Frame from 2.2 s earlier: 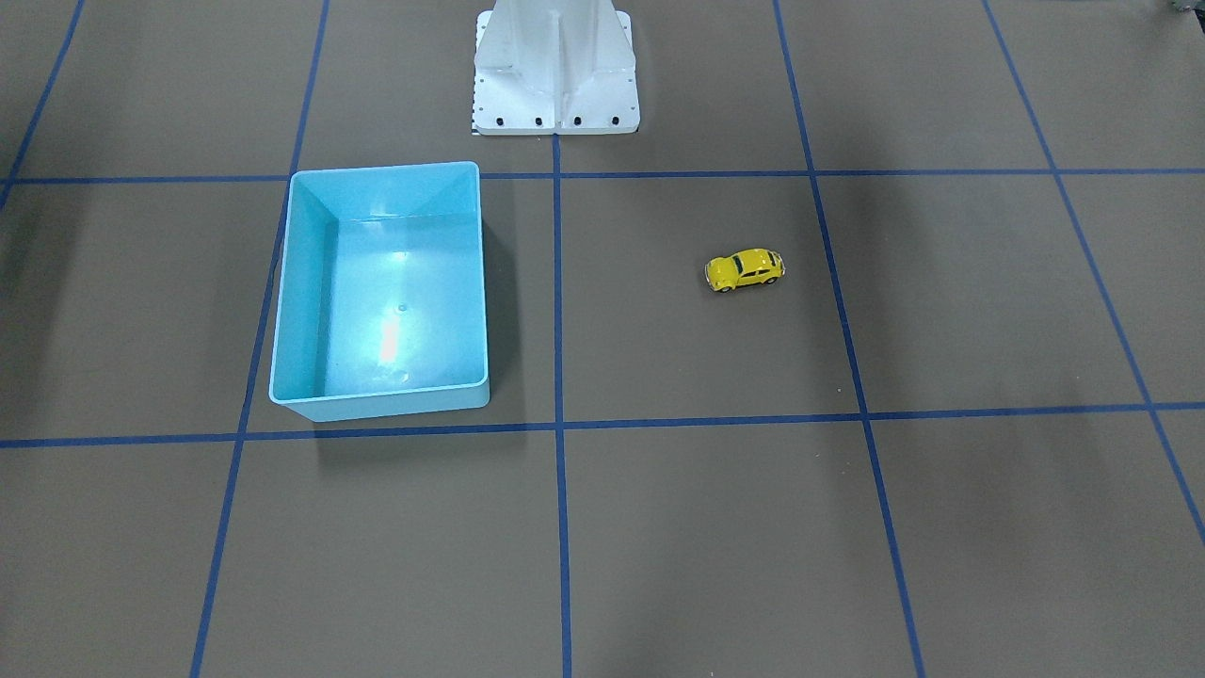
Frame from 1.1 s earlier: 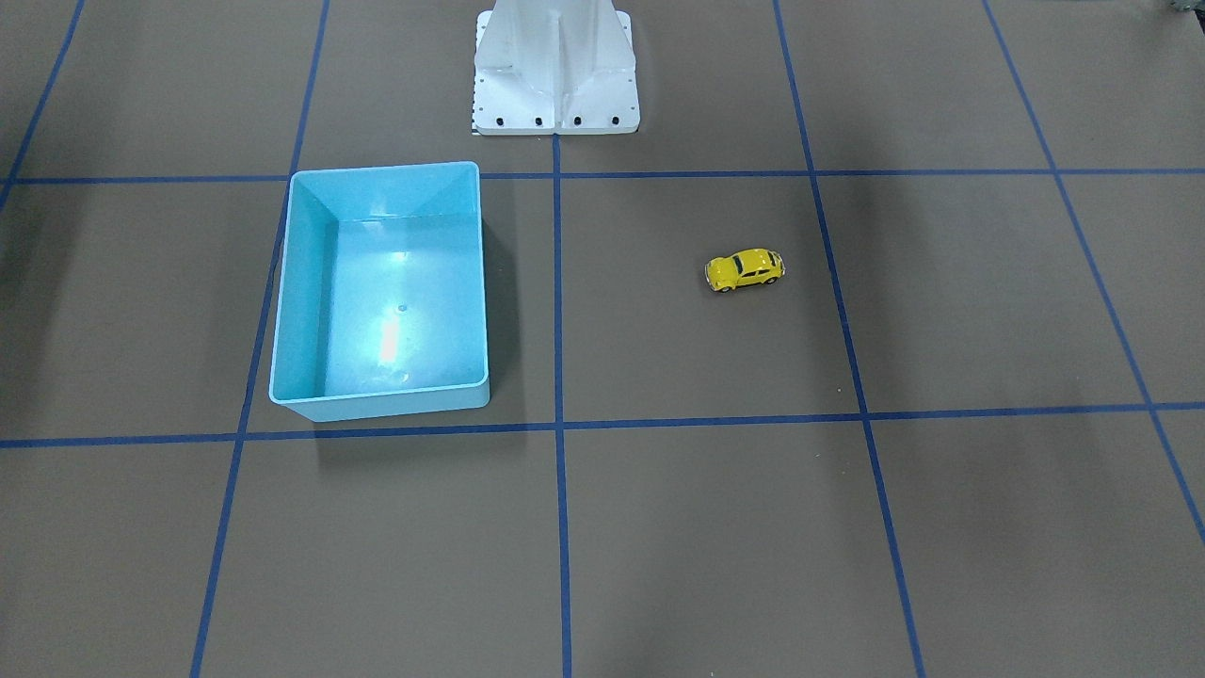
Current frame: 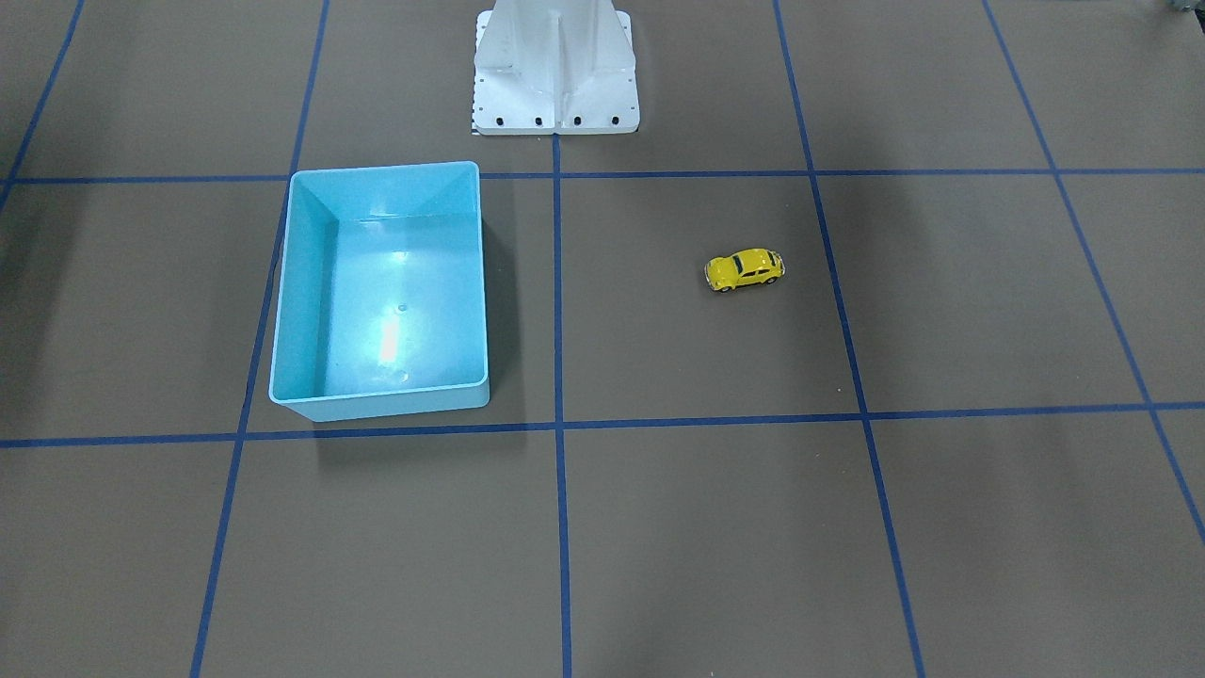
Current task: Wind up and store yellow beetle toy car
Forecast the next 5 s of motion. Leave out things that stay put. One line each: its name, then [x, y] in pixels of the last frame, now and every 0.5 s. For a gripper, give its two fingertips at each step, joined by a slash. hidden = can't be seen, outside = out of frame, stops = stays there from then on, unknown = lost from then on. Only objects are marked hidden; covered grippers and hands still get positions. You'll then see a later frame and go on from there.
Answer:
robot's left gripper: outside outside [1094, 235]/[1000, 202] [869, 221]/[808, 169] [766, 212]/[727, 160] [741, 233]/[717, 181] [738, 253]/[720, 202] [737, 274]/[721, 223] [734, 285]/[718, 234] [734, 289]/[718, 238] [736, 296]/[720, 246]

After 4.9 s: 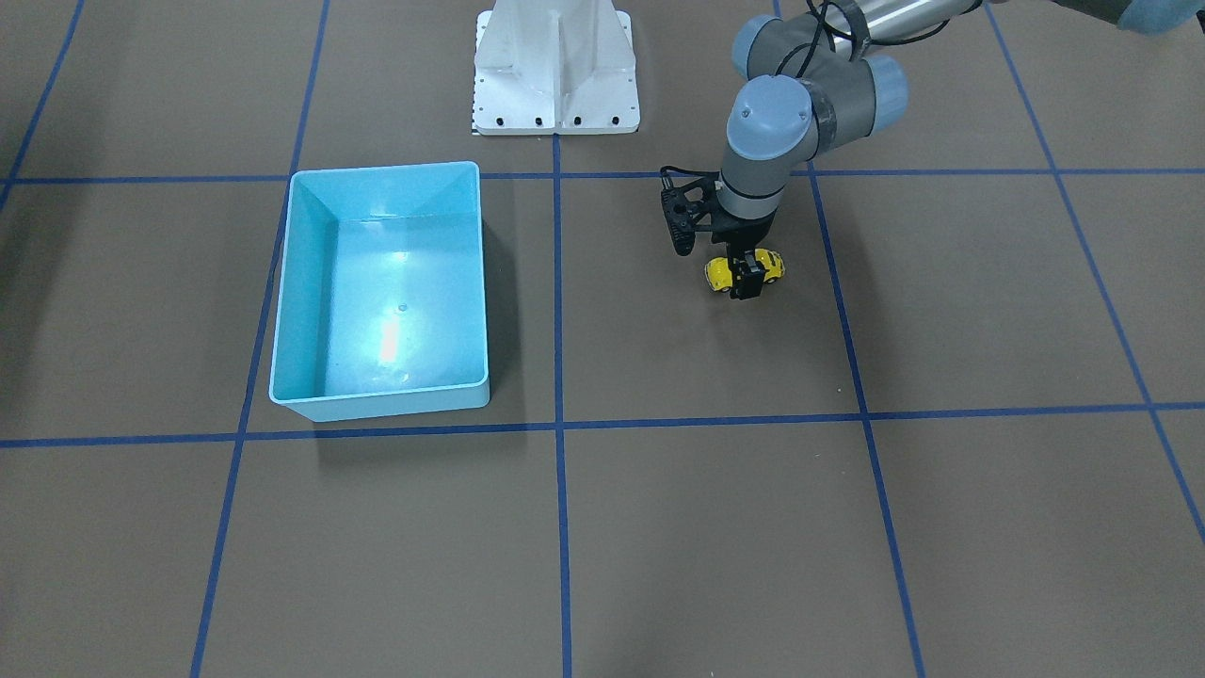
yellow beetle toy car: [744, 269] [743, 271] [742, 272] [741, 274] [736, 275] [733, 277] [742, 275] [750, 273] [772, 270] [794, 267] [797, 267]
robot's left gripper: [736, 295]/[719, 244] [736, 299]/[719, 251] [729, 293]/[720, 263] [724, 296]/[715, 268] [714, 298]/[706, 270] [717, 296]/[710, 269] [720, 294]/[713, 266] [732, 293]/[725, 265] [754, 290]/[746, 262] [777, 288]/[769, 260] [793, 284]/[785, 257]

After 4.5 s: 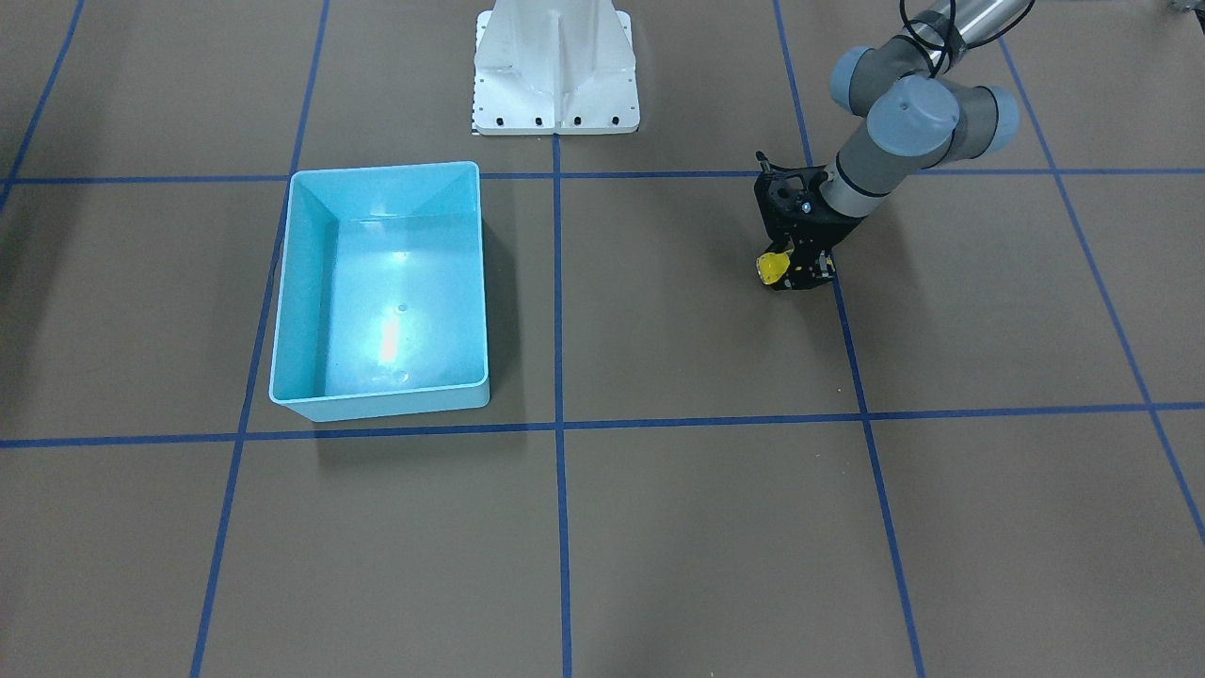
yellow beetle toy car: [795, 267] [797, 267] [799, 266] [765, 272] [633, 296] [547, 311] stops
robot's left gripper: [777, 288]/[769, 260] [794, 284]/[785, 257] [812, 282]/[803, 254] [828, 292]/[811, 244] [840, 295]/[821, 245] [851, 294]/[830, 242] [918, 313]/[885, 260] [1074, 334]/[1010, 285] [1203, 317]/[1121, 282] outside outside
robot's right gripper: outside outside outside outside outside outside outside outside outside [48, 335]/outside [164, 327]/[89, 380]

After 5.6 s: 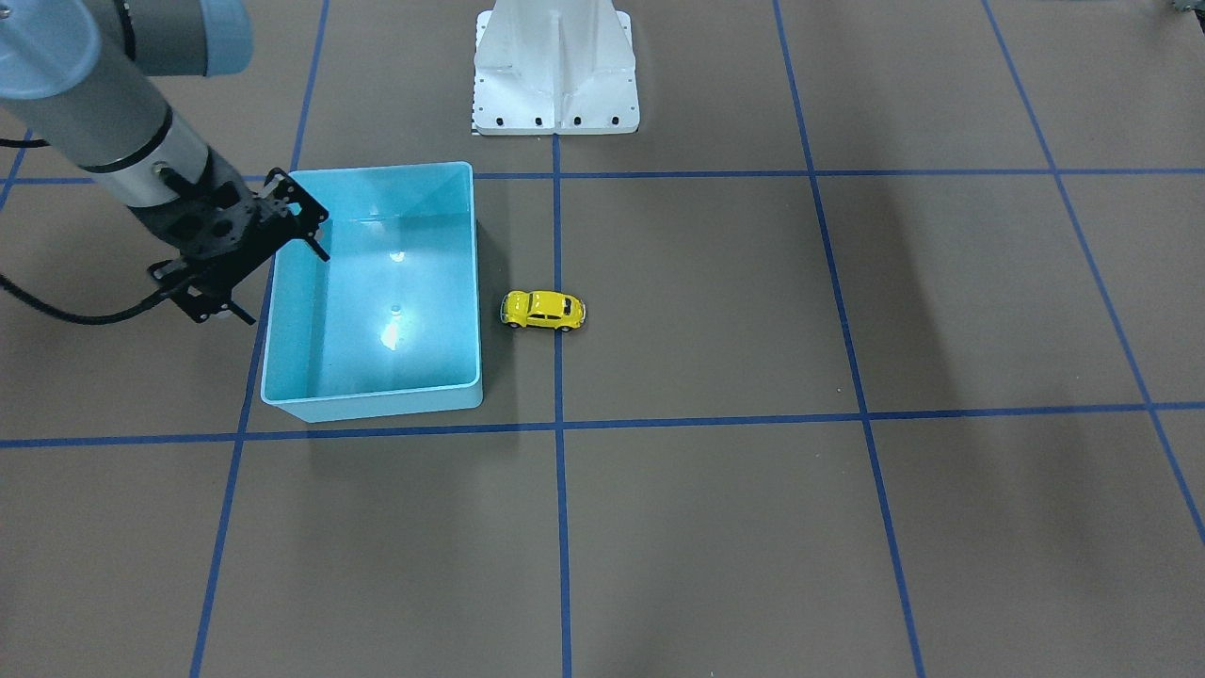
robot's right gripper: [318, 260]/[251, 318] [421, 223]/[369, 282] [507, 238]/[478, 296] [556, 239]/[538, 296] [562, 235]/[555, 288] [549, 249]/[548, 302] [546, 267]/[544, 320] [553, 283]/[549, 338] [545, 285]/[540, 340] [541, 292]/[537, 337] [541, 300]/[540, 327]

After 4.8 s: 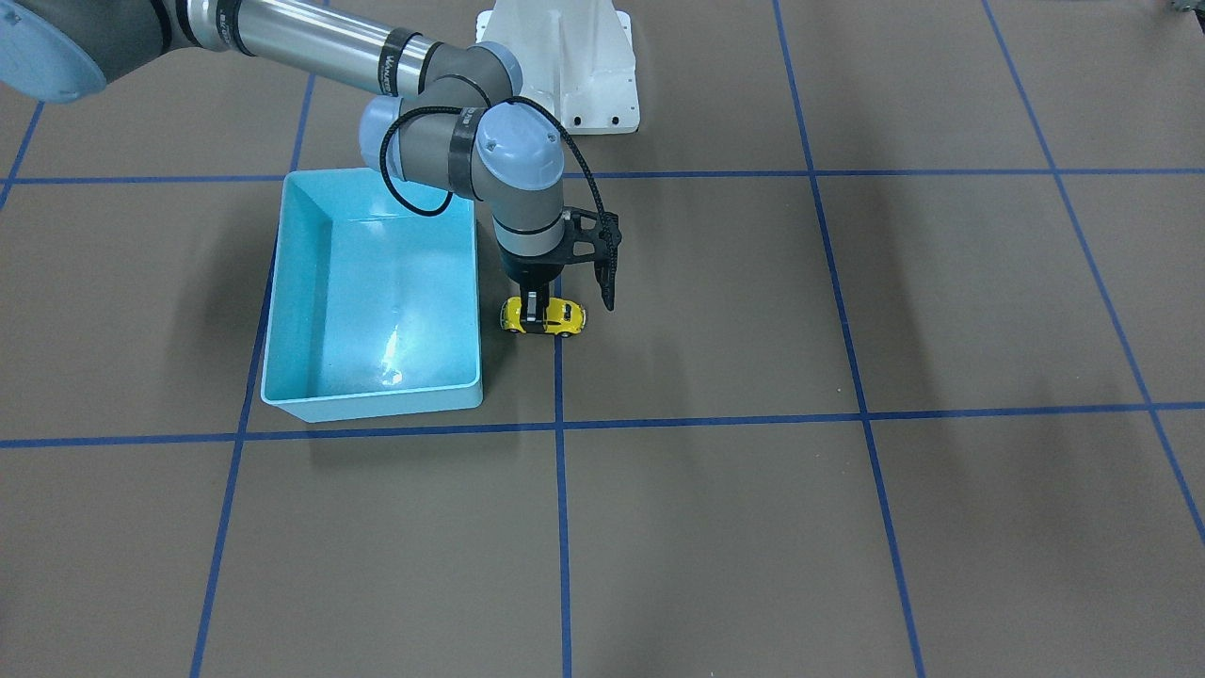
yellow beetle toy car: [542, 316] [506, 285] [469, 253] [427, 233] [380, 252] [380, 286] [382, 286] [385, 288] [392, 296] stops
robot's right gripper: [540, 302]/[538, 329] [549, 282]/[547, 309] [522, 232]/[519, 261] [416, 214]/[415, 243] [372, 239]/[376, 267] [374, 273]/[377, 300] [379, 274]/[381, 302] [379, 272]/[381, 302] [376, 247]/[379, 306] [295, 227]/[282, 294] [49, 234]/outside

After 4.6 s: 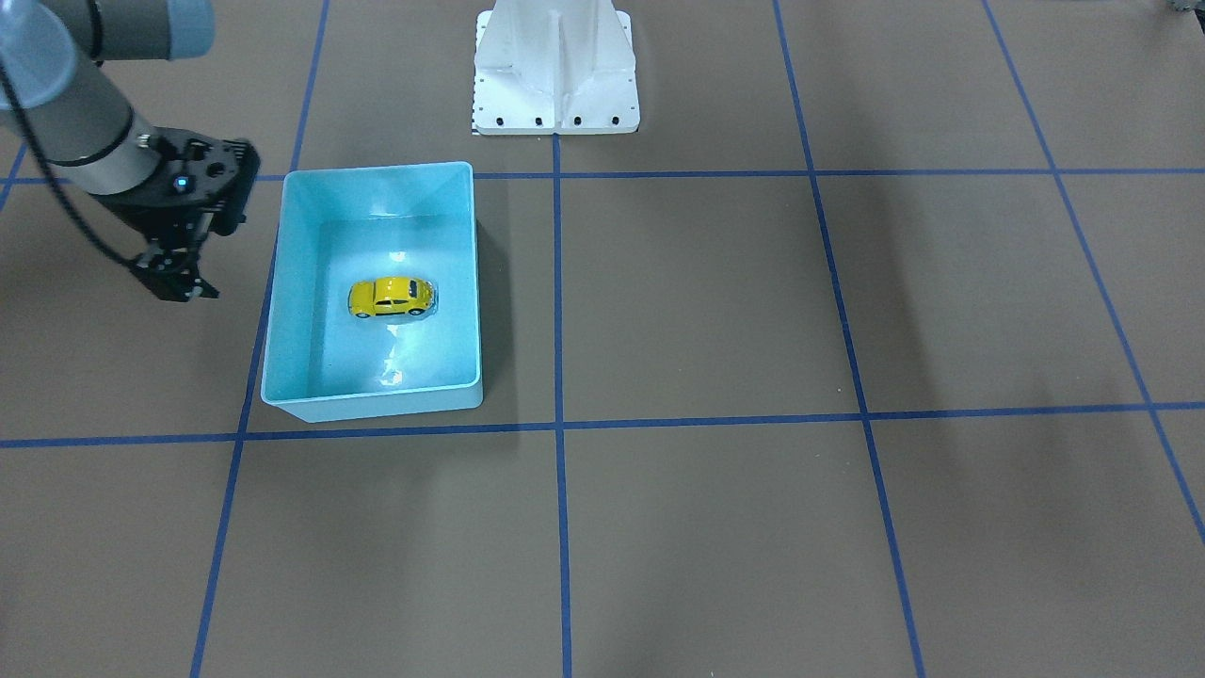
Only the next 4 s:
robot's right gripper: [238, 225]/[215, 293] outside outside outside outside outside outside outside outside

